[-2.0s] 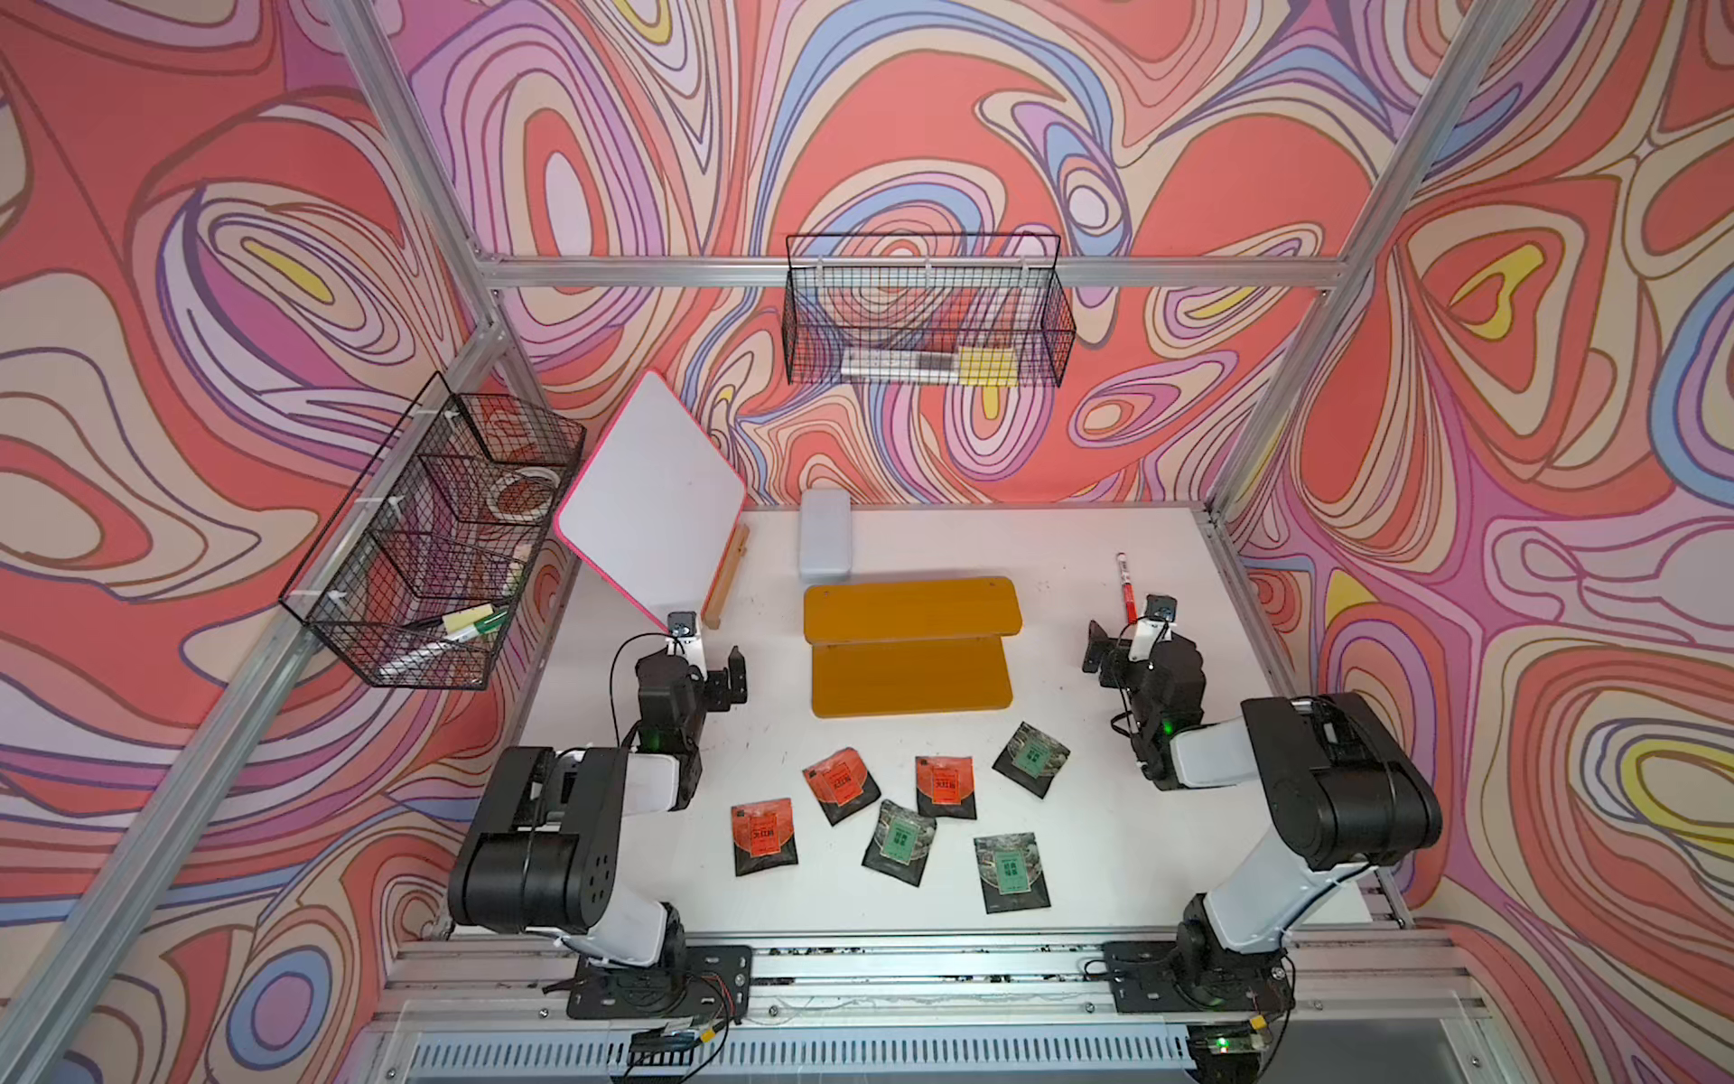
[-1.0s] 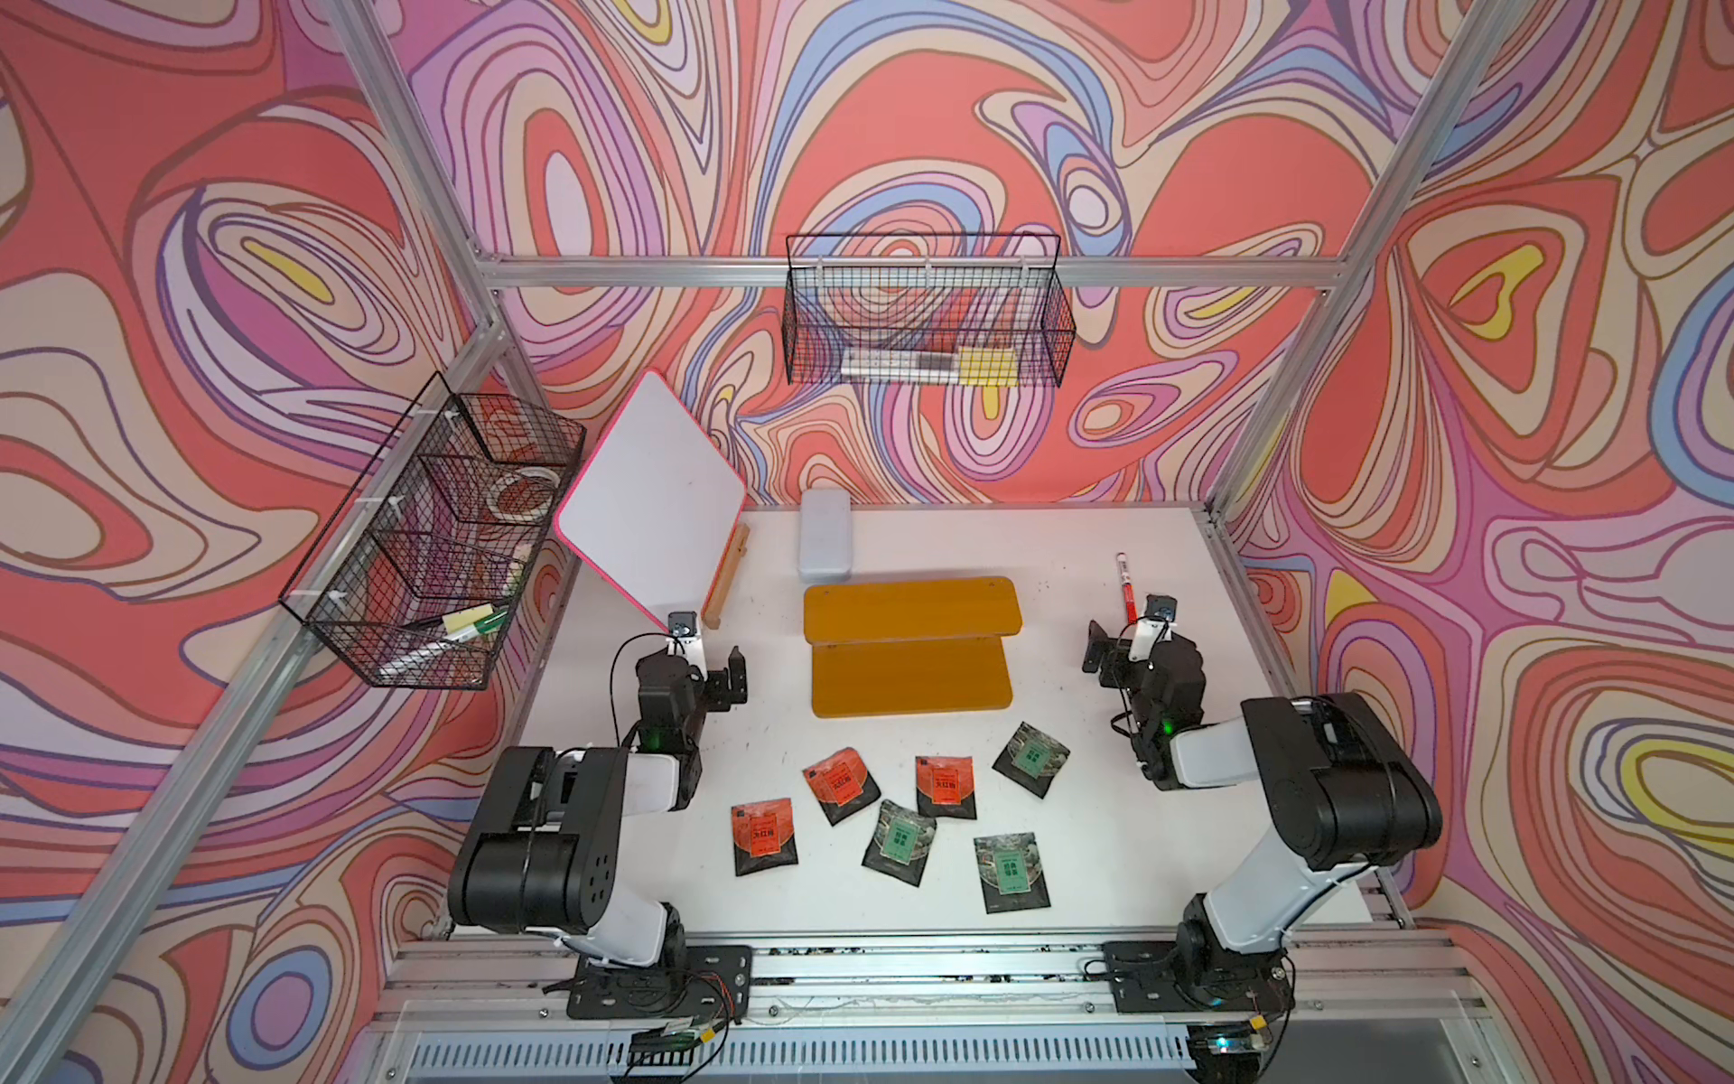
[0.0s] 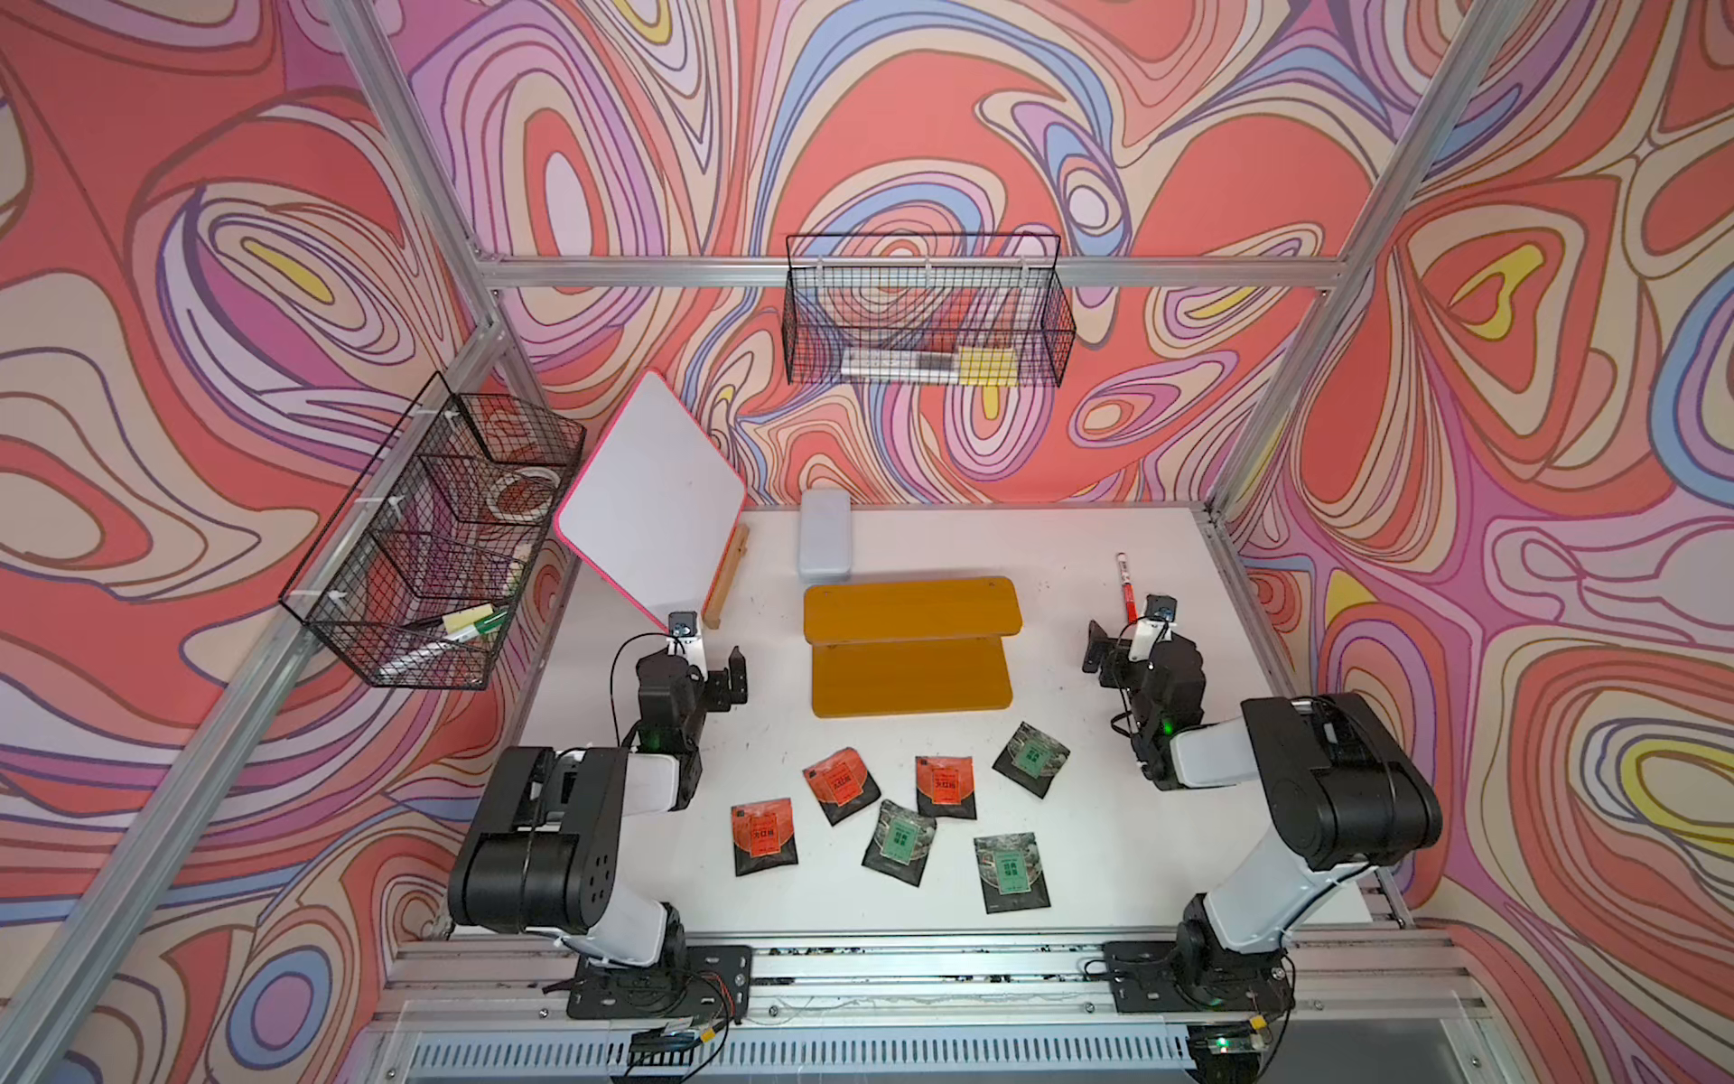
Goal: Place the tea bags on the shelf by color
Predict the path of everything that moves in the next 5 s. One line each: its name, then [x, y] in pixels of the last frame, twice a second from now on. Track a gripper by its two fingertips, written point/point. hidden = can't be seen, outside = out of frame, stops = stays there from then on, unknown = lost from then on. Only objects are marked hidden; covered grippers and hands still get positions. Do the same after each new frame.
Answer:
robot's left gripper: [672, 650]/[737, 650] [671, 650]/[736, 650] [626, 645]/[696, 625] [663, 698]/[724, 665] [715, 770]/[775, 738] [723, 820]/[782, 782] [730, 832]/[788, 794] [729, 845]/[786, 806] [739, 839]/[789, 803] stops
robot's right gripper: [1094, 625]/[1159, 631] [1096, 624]/[1161, 630] [1123, 601]/[1191, 616] [1071, 633]/[1122, 652] [983, 705]/[1028, 715] [912, 768]/[952, 769] [848, 785]/[880, 783] [808, 805]/[835, 804] [805, 818]/[827, 819] stops

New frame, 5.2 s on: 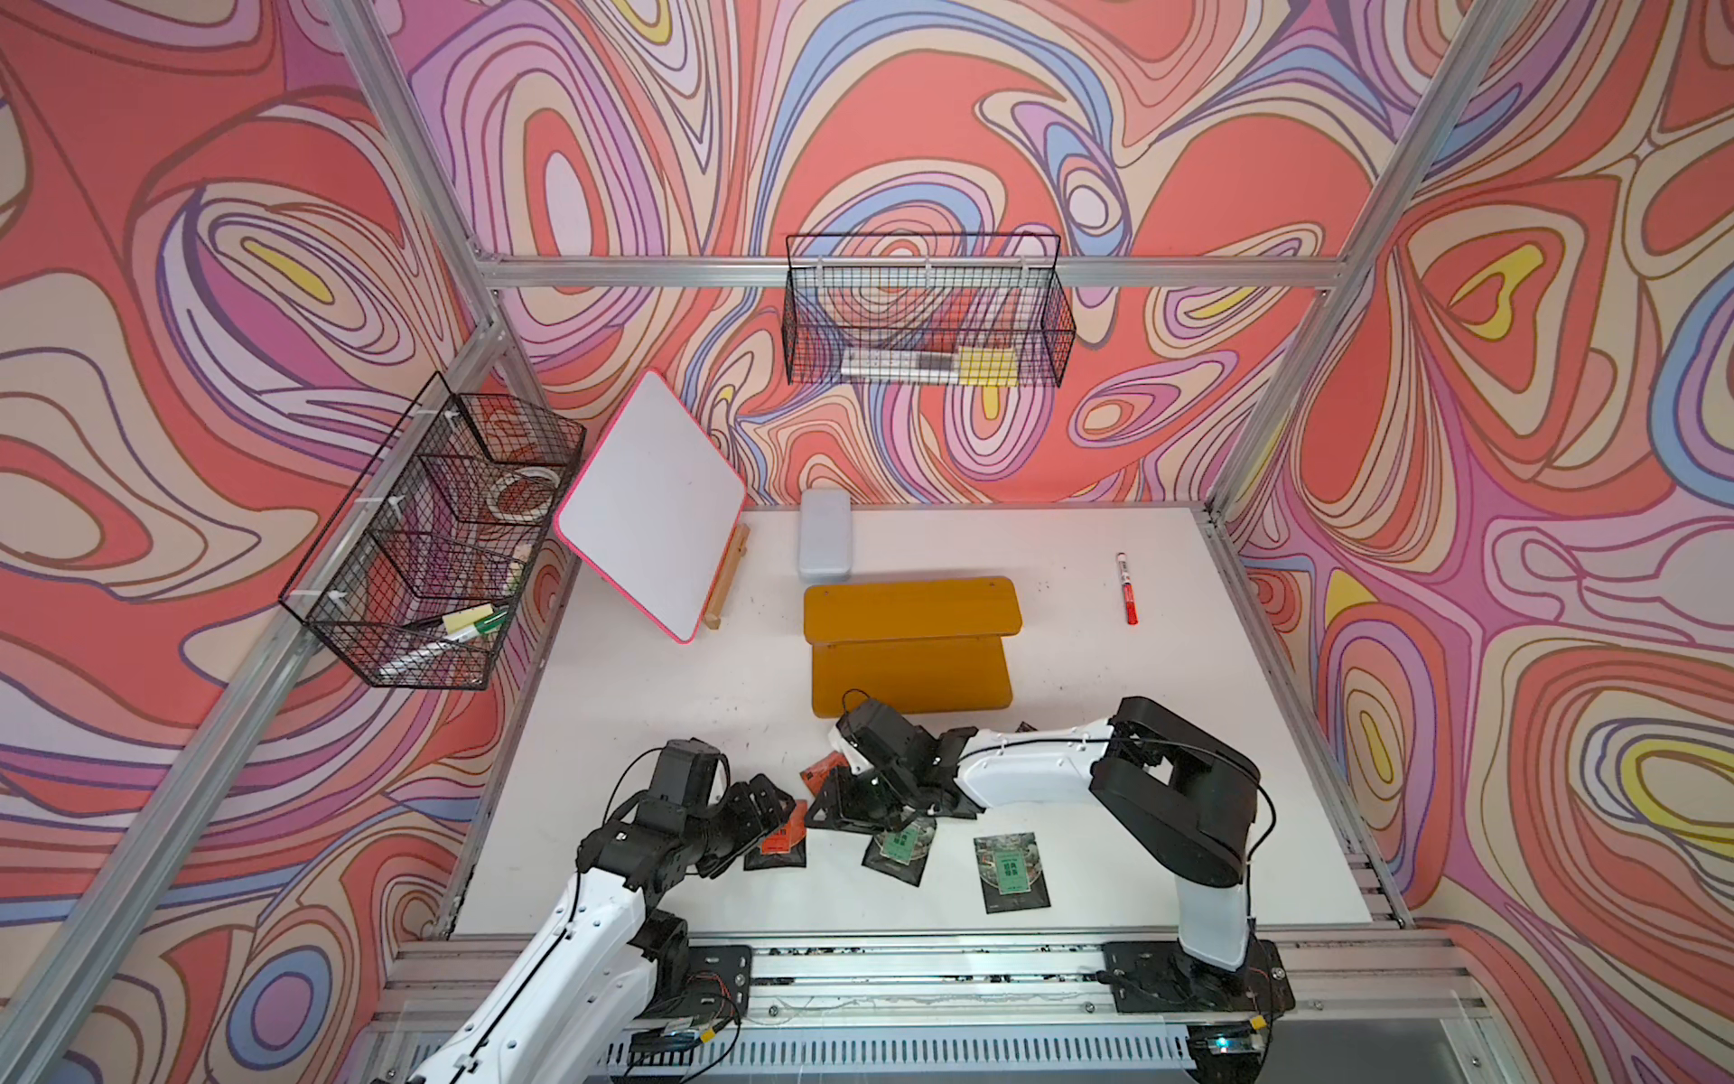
red tea bag: [775, 832] [776, 831] [778, 828] [778, 825] [779, 822] [795, 792] [839, 743] [872, 722] [866, 715] [861, 678] [860, 628]
robot's left gripper: [749, 838]/[792, 803] [752, 839]/[794, 804] [753, 837]/[795, 802] [754, 835]/[795, 801] [753, 835]/[795, 800] [736, 806]/[787, 768] [760, 766]/[803, 739] [806, 729]/[832, 714] [823, 716]/[839, 706] [822, 712]/[839, 700] [796, 703]/[825, 687]
robot's right gripper: [806, 823]/[826, 826] [799, 818]/[819, 822] [792, 817]/[810, 822] [794, 818]/[806, 822] [797, 817]/[799, 818] [799, 790]/[801, 791] [862, 729]/[864, 730] [887, 716]/[889, 716] [879, 710]/[880, 710] [880, 675]/[881, 676] [877, 614]/[879, 615]

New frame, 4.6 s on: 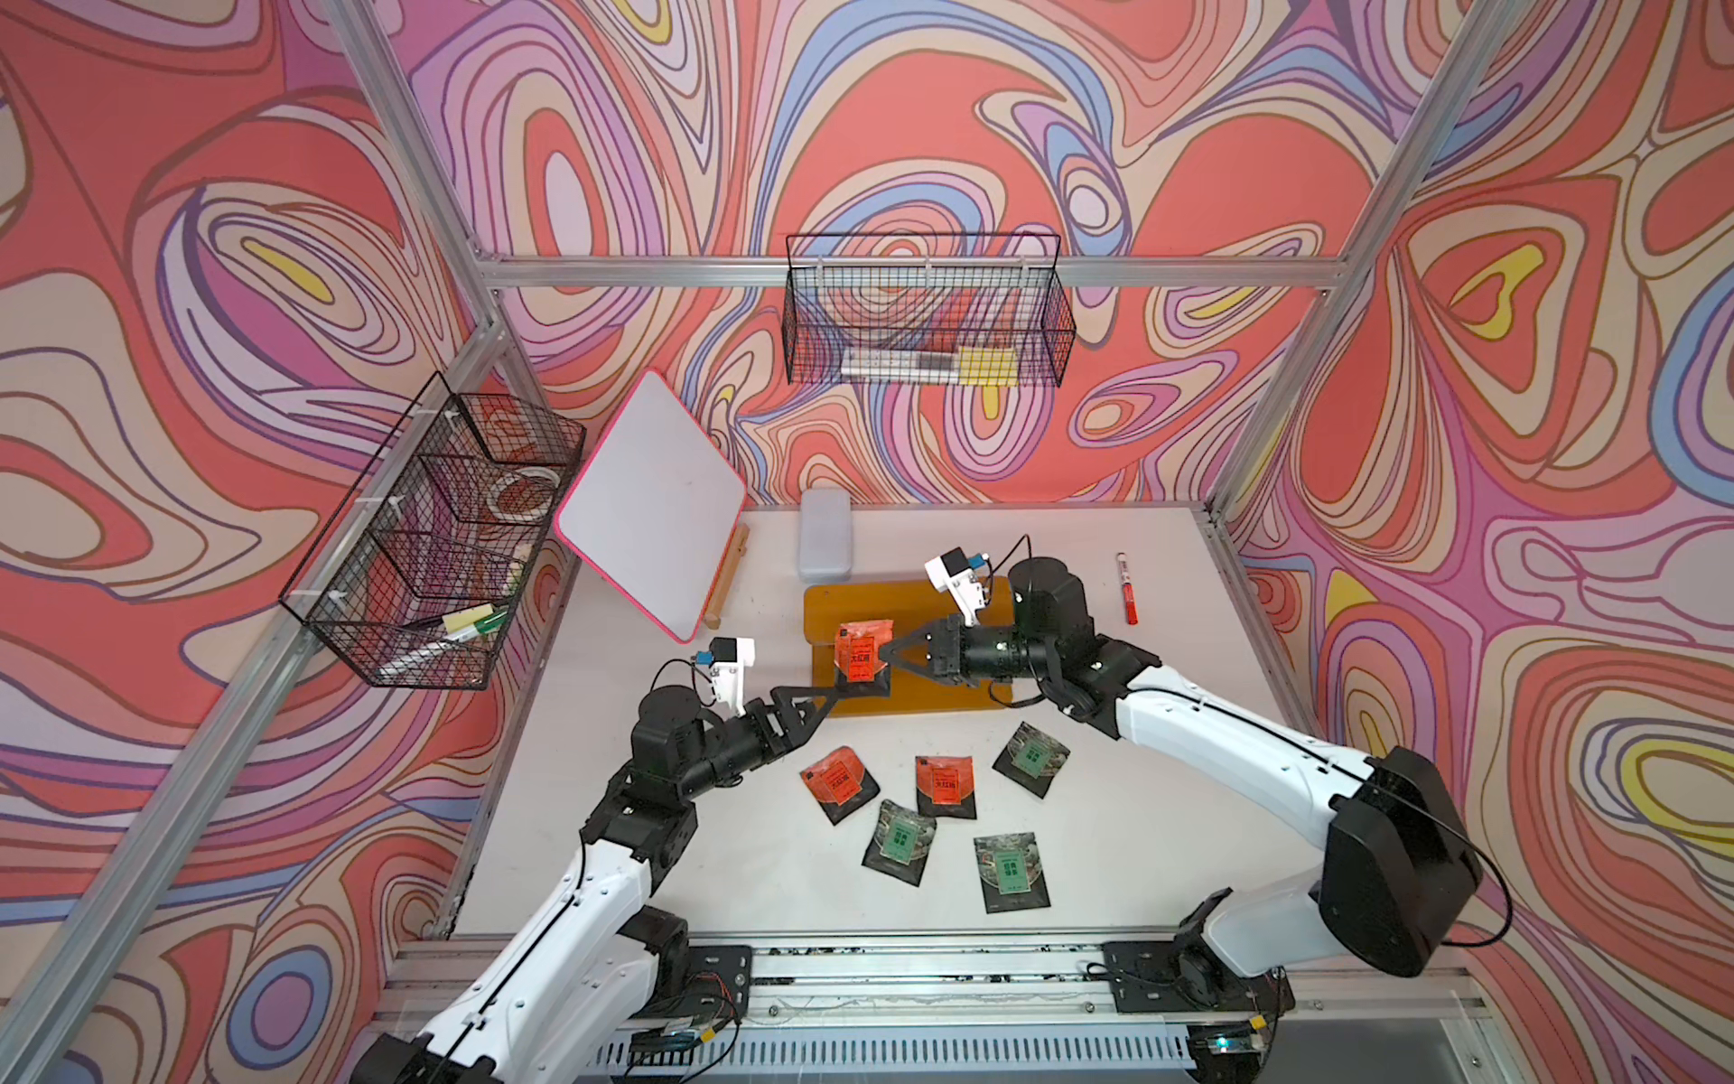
red tea bag: [862, 659] [859, 620] [849, 605] stops
robot's left gripper: [815, 708]/[836, 695] [790, 703]/[820, 687] [767, 712]/[806, 692] [757, 715]/[799, 694] stops
robot's right gripper: [881, 652]/[882, 653] [877, 608]/[878, 609] [862, 589]/[864, 590] [854, 585]/[855, 586] [854, 590]/[856, 592] [860, 596]/[861, 598] [862, 598]/[864, 600] [862, 597]/[868, 601] [860, 597]/[871, 603] stops

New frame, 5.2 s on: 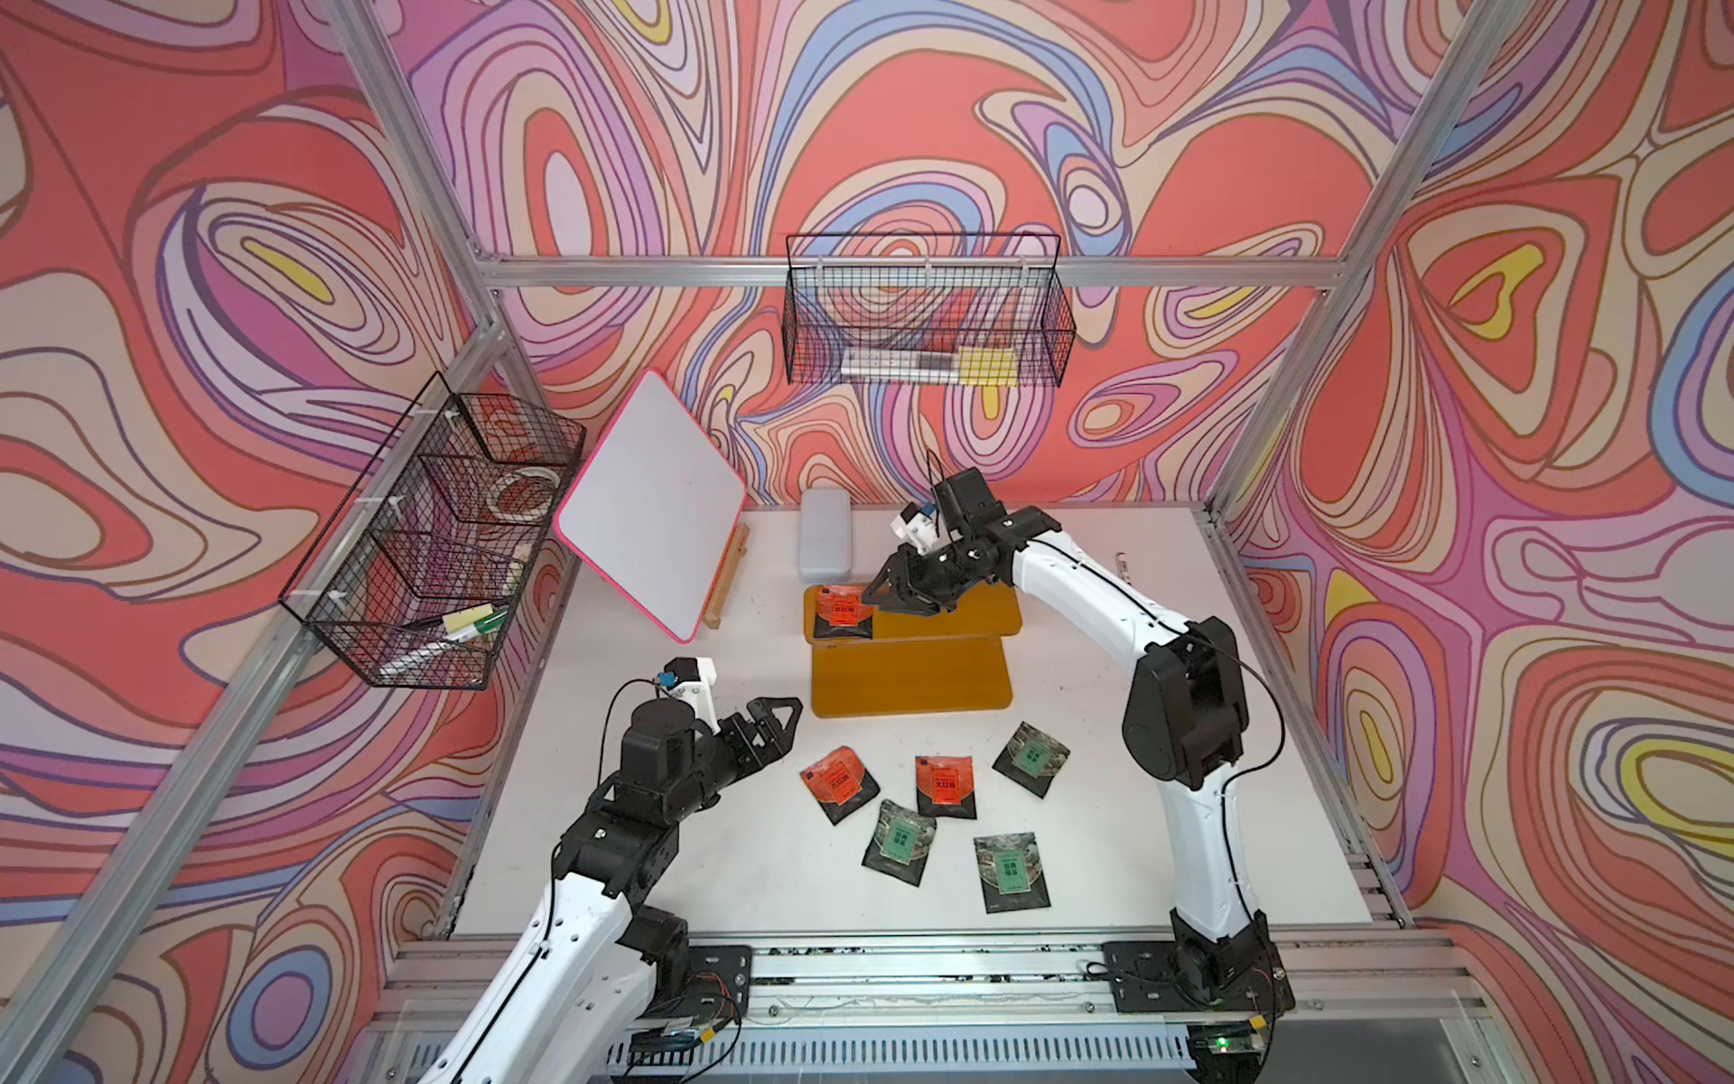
robot's left gripper: [756, 727]/[799, 704] [764, 758]/[804, 728] [776, 768]/[813, 738] [789, 764]/[827, 735] [799, 766]/[836, 739] [805, 771]/[843, 745] [805, 774]/[843, 747] [805, 774]/[844, 747] [805, 774]/[844, 747] [790, 766]/[835, 736] [761, 762]/[810, 731]
robot's right gripper: [866, 598]/[883, 606] [901, 619]/[921, 624] [901, 709]/[924, 704] [873, 766]/[899, 762] [869, 785]/[893, 784] [870, 789]/[893, 790] [867, 790]/[887, 791] [863, 788]/[878, 790] [864, 791]/[866, 791] [864, 787]/[867, 787] [866, 768]/[868, 768]

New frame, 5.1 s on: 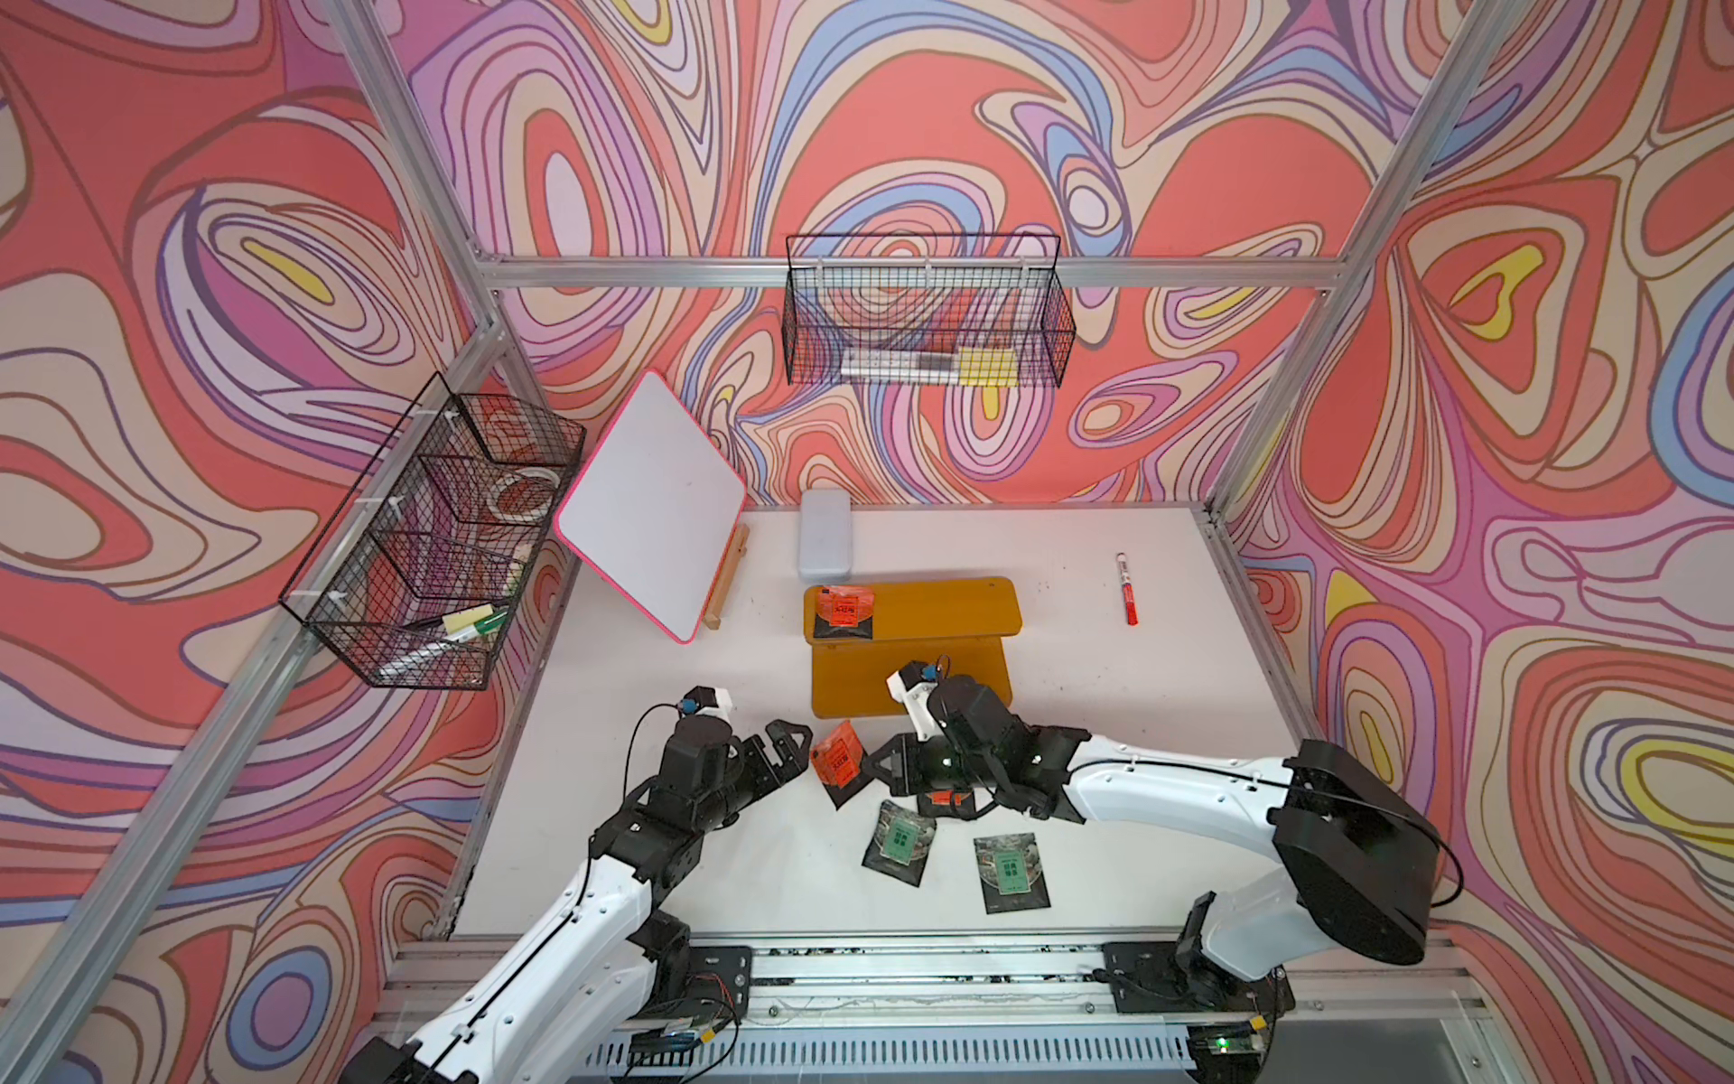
red tea bag: [843, 764] [851, 715] [864, 653] [902, 597] [906, 602] stops
robot's right gripper: [866, 765]/[868, 765] [879, 723]/[881, 722] [897, 657]/[900, 656] [926, 604]/[928, 604] [929, 605]/[931, 605] [924, 608]/[926, 609] [923, 610]/[925, 611] [923, 610]/[925, 611] [923, 611]/[926, 613] [922, 613]/[933, 622] [925, 612]/[949, 627]

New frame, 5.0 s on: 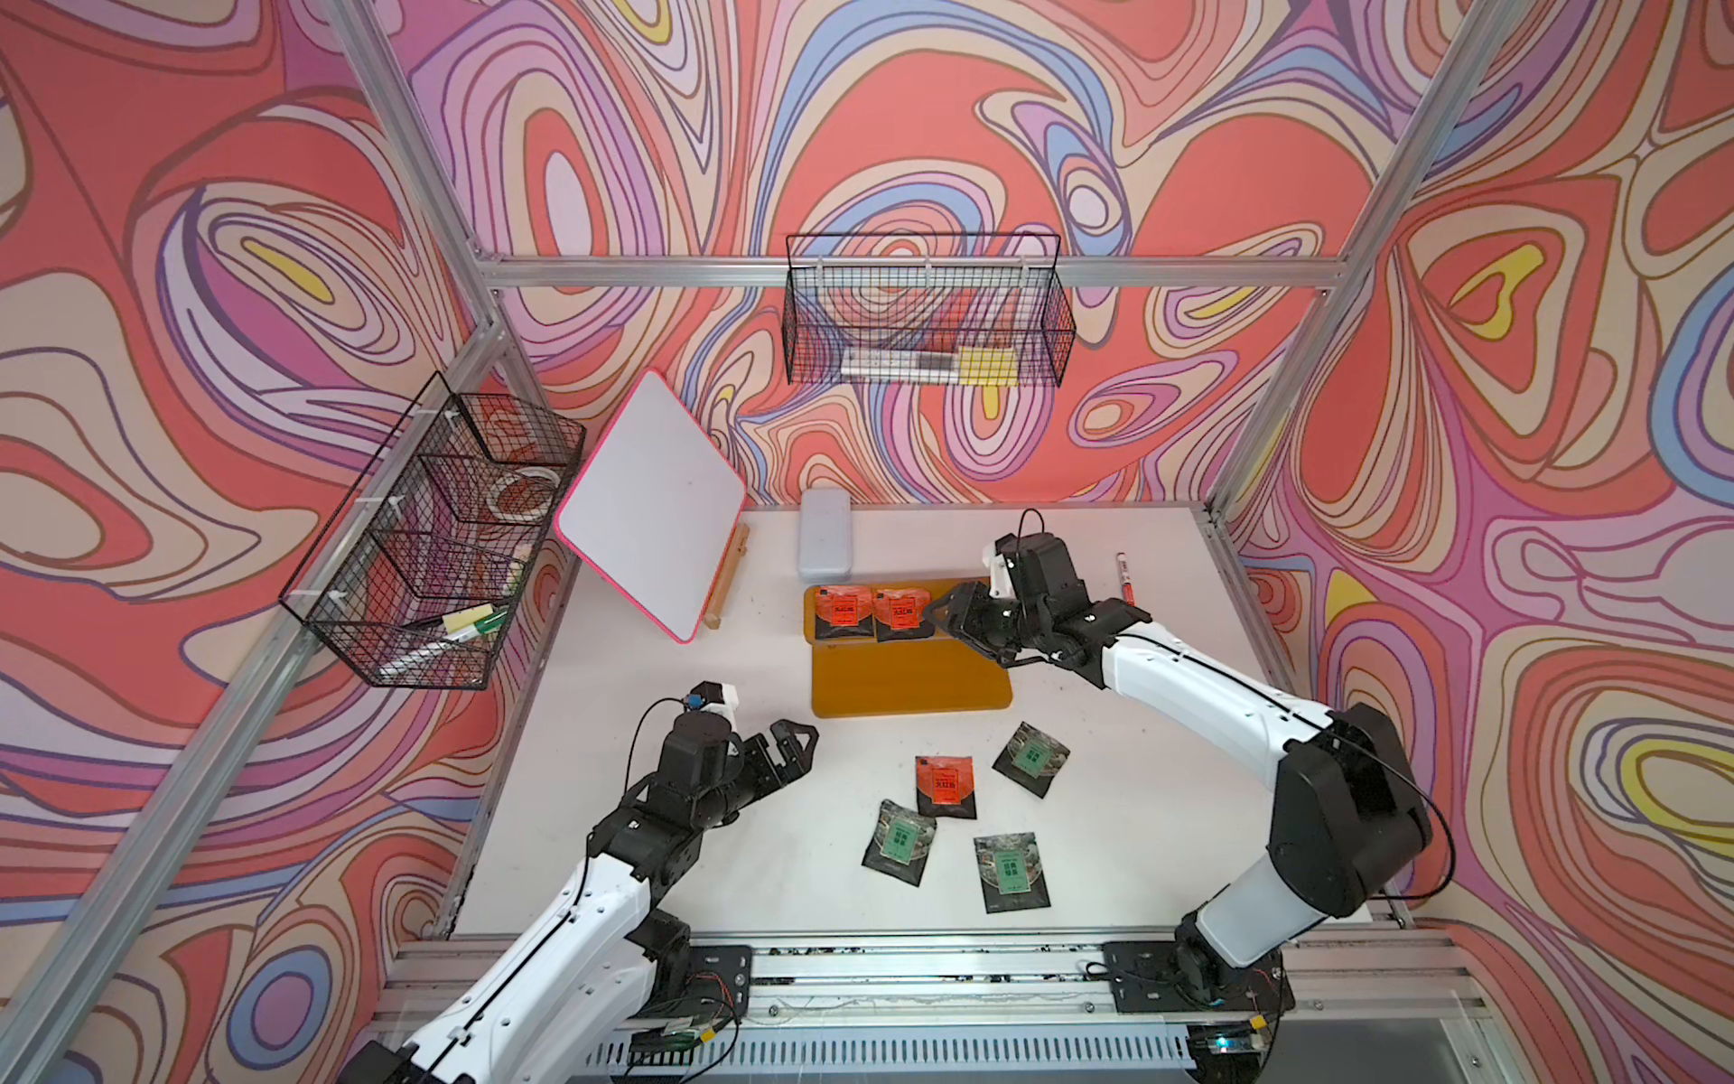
robot's left gripper: [766, 761]/[815, 733] [814, 769]/[863, 747] [859, 771]/[908, 755] [891, 781]/[937, 766] [926, 776]/[970, 763] [930, 786]/[975, 772] [928, 793]/[972, 779] [924, 797]/[968, 782] [923, 798]/[968, 782] [923, 797]/[968, 781] [907, 767]/[957, 750]
robot's right gripper: [927, 611]/[950, 626] [971, 657]/[998, 666] [993, 734]/[1017, 742] [989, 761]/[1011, 773] [983, 778]/[1002, 791] [978, 786]/[996, 798] [975, 787]/[993, 800] [972, 785]/[988, 797] [966, 787]/[974, 794] [969, 786]/[971, 787] [974, 760]/[976, 761]

